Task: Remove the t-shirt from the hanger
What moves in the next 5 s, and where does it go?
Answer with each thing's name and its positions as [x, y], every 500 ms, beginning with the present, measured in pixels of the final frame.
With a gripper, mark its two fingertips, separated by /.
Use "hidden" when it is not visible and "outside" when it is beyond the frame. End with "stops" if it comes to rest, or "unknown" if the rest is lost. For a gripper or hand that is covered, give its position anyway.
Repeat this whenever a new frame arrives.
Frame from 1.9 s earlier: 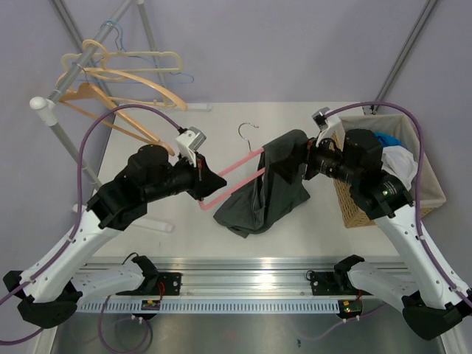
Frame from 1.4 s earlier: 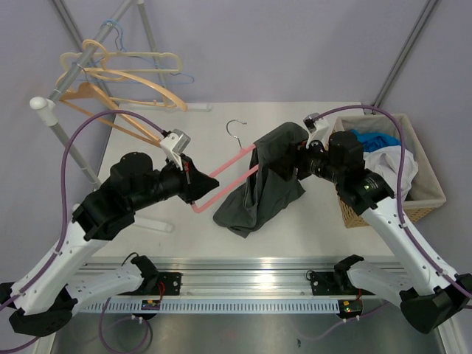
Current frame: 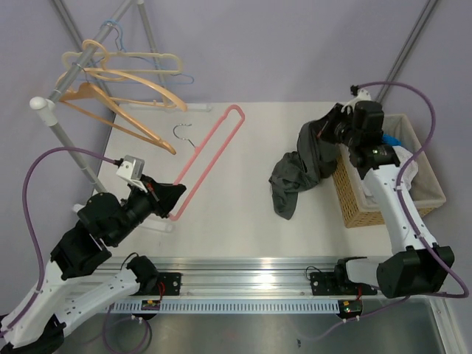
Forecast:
pink hanger: [204, 159] [215, 149] [223, 133] [208, 104] [192, 74] [177, 48] [179, 52] [238, 95] [276, 153] [287, 179] [290, 196]
dark grey t-shirt: [304, 165] [294, 176] stops
robot's left gripper: [185, 185]/[185, 186] [198, 172]/[198, 172] [210, 152]/[210, 152] [208, 89]/[209, 89] [190, 82]/[191, 81] [191, 77]/[192, 77] [190, 90]/[191, 90] [217, 116]/[217, 116] [250, 172]/[250, 172] [258, 196]/[258, 196] [255, 206]/[255, 206]
robot's right gripper: [311, 125]/[311, 125] [275, 145]/[294, 150] [279, 140]/[297, 139] [280, 162]/[297, 162] [278, 167]/[294, 164] [278, 168]/[293, 165] [278, 167]/[294, 164] [305, 135]/[308, 135] [290, 136]/[290, 136] [277, 136]/[277, 136] [267, 148]/[267, 148]

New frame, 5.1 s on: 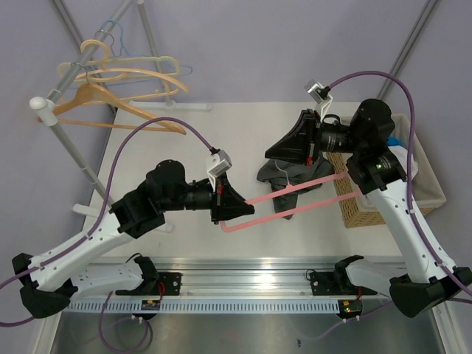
pink hanger: [291, 199] [289, 210] [287, 207] [283, 201] [280, 183] [271, 162] [273, 161] [275, 163] [277, 164] [281, 169] [284, 179]
robot's left gripper: [255, 211]/[255, 211] [249, 222]/[249, 222] [250, 224]/[250, 224] [246, 214]/[246, 215] [245, 195]/[245, 195] [248, 180]/[248, 180] [249, 181]/[249, 181] [251, 184]/[251, 184] [254, 186]/[254, 186] [258, 189]/[258, 189] [255, 200]/[255, 200]
robot's right gripper: [265, 153]/[265, 153] [270, 165]/[269, 164] [270, 166]/[270, 166] [278, 164]/[265, 157] [273, 130]/[284, 126] [274, 127]/[293, 128] [260, 132]/[279, 134] [261, 130]/[276, 131] [258, 135]/[272, 134] [263, 142]/[267, 141] [262, 154]/[263, 153]

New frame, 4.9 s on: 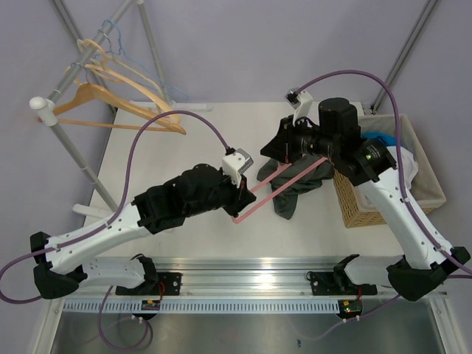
pink hanger: [284, 178] [284, 188] [284, 196] [267, 167] [250, 137] [228, 105] [192, 66] [180, 69] [169, 74] [156, 73] [140, 59]
robot's left gripper: [256, 198]/[256, 198] [251, 205]/[251, 205] [249, 216]/[249, 216] [249, 208]/[249, 208] [250, 196]/[250, 196] [217, 124]/[217, 124] [192, 87]/[192, 87] [174, 75]/[174, 75] [167, 80]/[167, 79] [162, 88]/[162, 88] [142, 75]/[142, 75]
robot's right gripper: [261, 152]/[263, 151] [258, 161]/[259, 160] [260, 178]/[260, 172] [264, 164]/[282, 151] [278, 142]/[303, 134] [297, 164]/[318, 152] [292, 181]/[311, 167] [296, 186]/[314, 170] [298, 189]/[315, 172] [296, 190]/[312, 173] [293, 190]/[310, 173]

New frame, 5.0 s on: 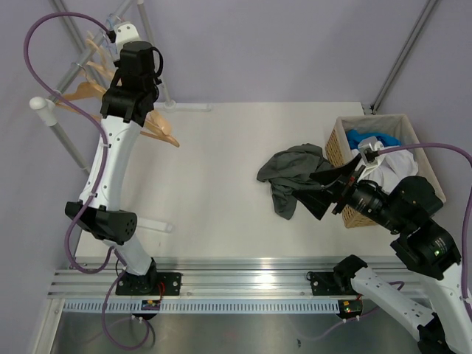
pink hanger: [139, 58] [138, 51] [134, 53] [136, 53] [137, 52] [137, 51] [135, 50] [133, 48] stops
robot's left gripper: [141, 74]/[141, 74] [144, 73]/[144, 73] [135, 66]/[135, 66] [138, 67]/[138, 66] [135, 70]/[146, 64] [132, 68]/[159, 56] [161, 85]/[187, 80] [206, 150]/[231, 155] [213, 184]/[234, 193] [224, 186]/[243, 196] [223, 187]/[242, 197]
robot's right gripper: [293, 189]/[309, 173] [292, 190]/[309, 174] [292, 190]/[309, 174] [293, 191]/[310, 174] [294, 191]/[311, 175] [294, 191]/[311, 174] [293, 190]/[309, 173] [274, 160]/[299, 158] [276, 155]/[300, 160] [280, 171]/[303, 175] [283, 174]/[294, 176]

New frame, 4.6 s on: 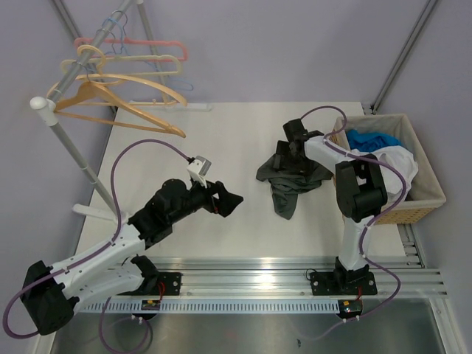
dark grey t-shirt: [293, 177] [287, 176] [279, 164] [325, 88] [370, 132] [371, 152] [379, 162] [381, 166] [381, 165] stops
robot's left gripper: [224, 188]/[243, 198] [223, 187]/[242, 197] [206, 181]/[227, 189] [202, 180]/[224, 187] [201, 181]/[223, 187] [201, 181]/[223, 187] [201, 181]/[223, 187] [201, 181]/[223, 187] [201, 181]/[222, 187] [202, 182]/[223, 187] [206, 184]/[227, 191]
robot's right gripper: [279, 172]/[301, 176] [286, 175]/[288, 175] [280, 154]/[280, 154] [361, 61]/[361, 61] [378, 98]/[378, 98] [414, 103]/[414, 103] [396, 143]/[396, 143] [354, 157]/[354, 157] [352, 151]/[357, 158] [360, 126]/[375, 146] [339, 117]/[357, 135]

